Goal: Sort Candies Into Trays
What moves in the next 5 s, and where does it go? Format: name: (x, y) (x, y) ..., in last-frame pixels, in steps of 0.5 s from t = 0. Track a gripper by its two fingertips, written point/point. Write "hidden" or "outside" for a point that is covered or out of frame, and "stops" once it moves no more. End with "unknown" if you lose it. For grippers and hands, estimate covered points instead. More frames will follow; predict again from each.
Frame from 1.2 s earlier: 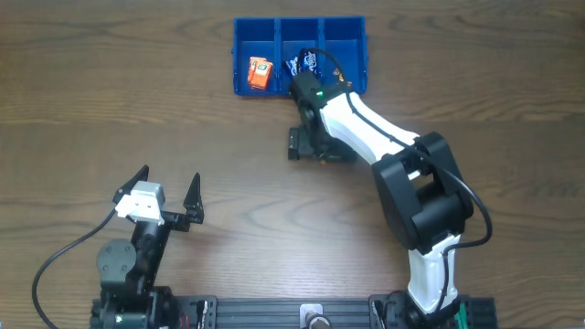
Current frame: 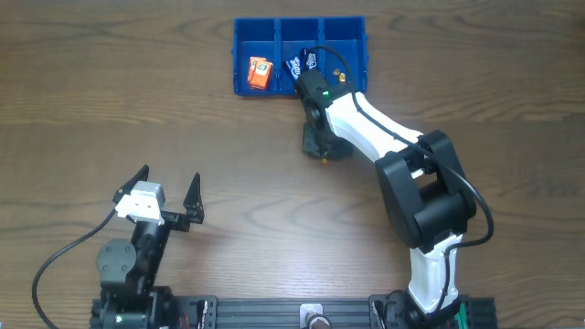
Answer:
gold-wrapped candy: (324, 154) hidden hidden hidden hidden hidden hidden (350, 77) (350, 77) (350, 77) hidden
robot's right gripper: (322, 149)/(328, 149) (328, 107)/(335, 107) (343, 32)/(349, 33) (325, 41)/(366, 44) (321, 85)/(365, 84) (305, 122)/(347, 121) (305, 129)/(344, 131) (301, 127)/(340, 130) (311, 126)/(336, 128) (321, 127)/(326, 127) (342, 50)/(348, 51)

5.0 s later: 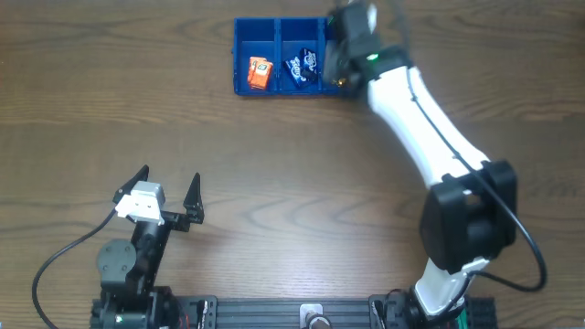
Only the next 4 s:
robot's right gripper: (342, 50)/(348, 51) (346, 33)/(353, 33) (332, 35)/(369, 36) (329, 42)/(375, 42) (423, 70)/(482, 81) (435, 139)/(488, 150) (423, 159)/(473, 169) stops

